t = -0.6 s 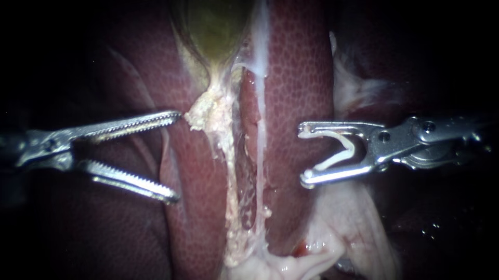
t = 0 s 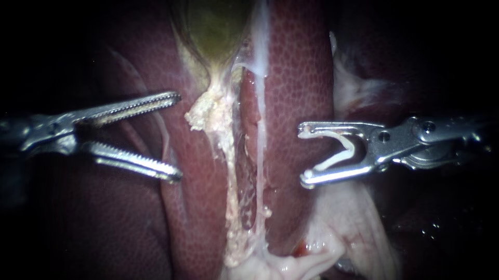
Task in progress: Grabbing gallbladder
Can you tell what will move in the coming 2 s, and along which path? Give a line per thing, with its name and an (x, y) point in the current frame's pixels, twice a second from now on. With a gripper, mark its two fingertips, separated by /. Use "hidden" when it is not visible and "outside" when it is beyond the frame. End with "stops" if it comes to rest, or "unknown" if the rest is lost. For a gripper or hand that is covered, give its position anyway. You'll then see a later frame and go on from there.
left gripper: (179, 96)/(180, 176) (211, 86)/(214, 158) (221, 114)/(221, 122) (198, 100)/(198, 107) (160, 75)/(160, 82)

